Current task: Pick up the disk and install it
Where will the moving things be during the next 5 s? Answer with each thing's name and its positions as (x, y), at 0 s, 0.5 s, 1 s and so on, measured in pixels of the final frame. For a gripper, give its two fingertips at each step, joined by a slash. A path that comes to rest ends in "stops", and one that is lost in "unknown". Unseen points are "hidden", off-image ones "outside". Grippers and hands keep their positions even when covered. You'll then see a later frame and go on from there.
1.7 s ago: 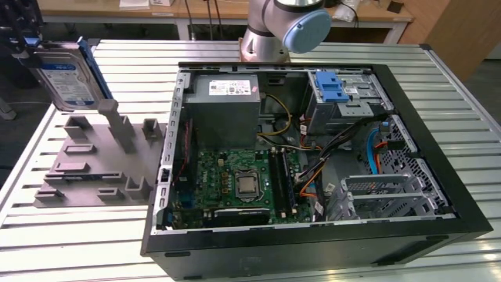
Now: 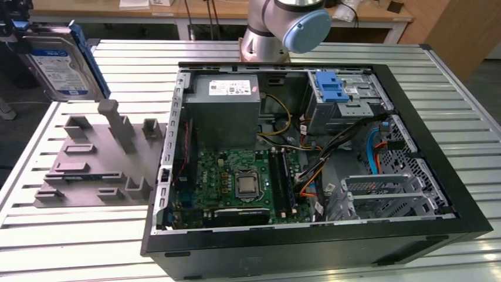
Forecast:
hard disk in blue caddy: (64, 63) (61, 58) (58, 52) (55, 46) (51, 40) (47, 34) (44, 30) (41, 24) (39, 21) (37, 17) (36, 16)
gripper: (35, 43)/(27, 52) (31, 37)/(23, 46) (27, 30)/(18, 40) (23, 24)/(14, 34) (18, 18)/(9, 27) (14, 10)/(4, 19) (9, 3)/outside outside outside stops

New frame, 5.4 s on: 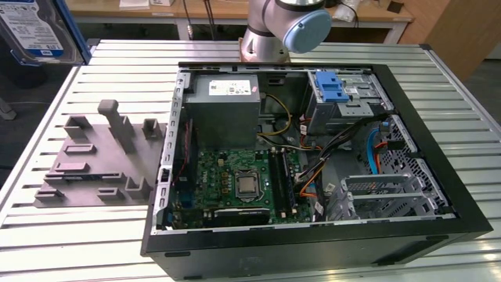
hard disk in blue caddy: (35, 16) (40, 18) (44, 19) (49, 20) (55, 21) (59, 23) (58, 26) (62, 28) (69, 28) (77, 29) (84, 29)
gripper: outside outside outside outside/(7, 1) outside/(14, 2) outside/(15, 4) outside/(13, 7) outside/(16, 9) outside/(25, 9) outside/(34, 10) (52, 0)/(44, 10)

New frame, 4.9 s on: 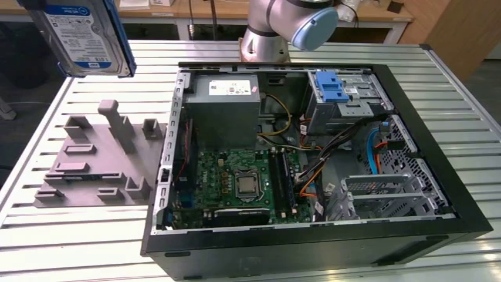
hard disk in blue caddy: (82, 29) (90, 29) (98, 29) (105, 30) (110, 30) (115, 30) (120, 30) (125, 30) (129, 30) (134, 30) (144, 30)
gripper: (51, 0)/(42, 10) (60, 1)/(52, 10) (68, 1)/(61, 11) (76, 1)/(69, 11) (80, 1)/(73, 11) (85, 1)/(79, 11) (91, 1)/(84, 11) (96, 1)/(89, 11) (101, 2)/(95, 11) (107, 2)/(101, 11) (115, 2)/(110, 11)

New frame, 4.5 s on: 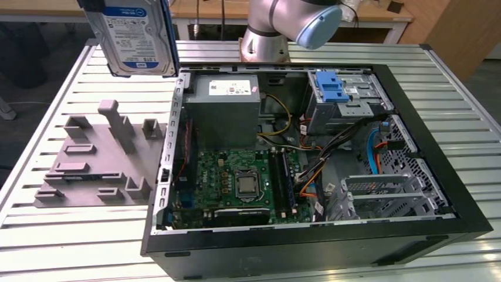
hard disk in blue caddy: (134, 30) (144, 30) (155, 30) (166, 30) (176, 31) (185, 34) (191, 37) (196, 39) (199, 40) stops
gripper: (107, 2)/(101, 11) (115, 2)/(110, 11) (126, 2)/(121, 12) (139, 2)/(135, 12) (153, 3)/(149, 13) (161, 5)/(158, 15) (166, 9)/(163, 20) (173, 10)/(170, 21) stops

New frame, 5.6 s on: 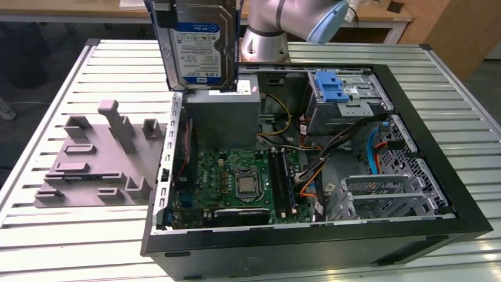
hard disk in blue caddy: (200, 45) (209, 46) (217, 48) (226, 50) (233, 52) (237, 56) (248, 56) (261, 56) (269, 57) (272, 57) (273, 57)
gripper: (176, 17)/(173, 27) (188, 18)/(186, 29) (200, 19)/(198, 30) (207, 21)/(206, 32) (209, 24)/(208, 36) (214, 27)/(214, 38) (225, 27)/(225, 39) (241, 28)/(241, 40) (248, 28)/(248, 40) stops

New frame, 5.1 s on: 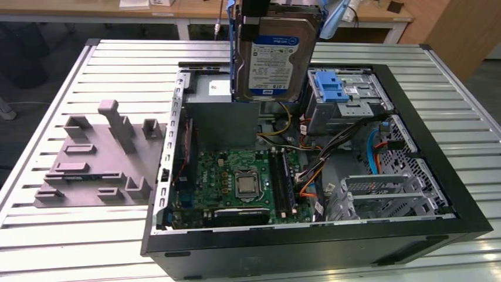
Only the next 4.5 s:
hard disk in blue caddy: (273, 57) (273, 57) (274, 58) (277, 60) (283, 62) (290, 65) (298, 69) (306, 71) (312, 73) (317, 75)
gripper: (249, 28)/(250, 40) (249, 28)/(250, 40) (249, 28)/(250, 40) (252, 30)/(253, 42) (266, 32)/(268, 44) (273, 34)/(275, 46) (277, 39)/(279, 51) (287, 42)/(290, 56) (292, 45)/(295, 58) (292, 46)/(296, 59)

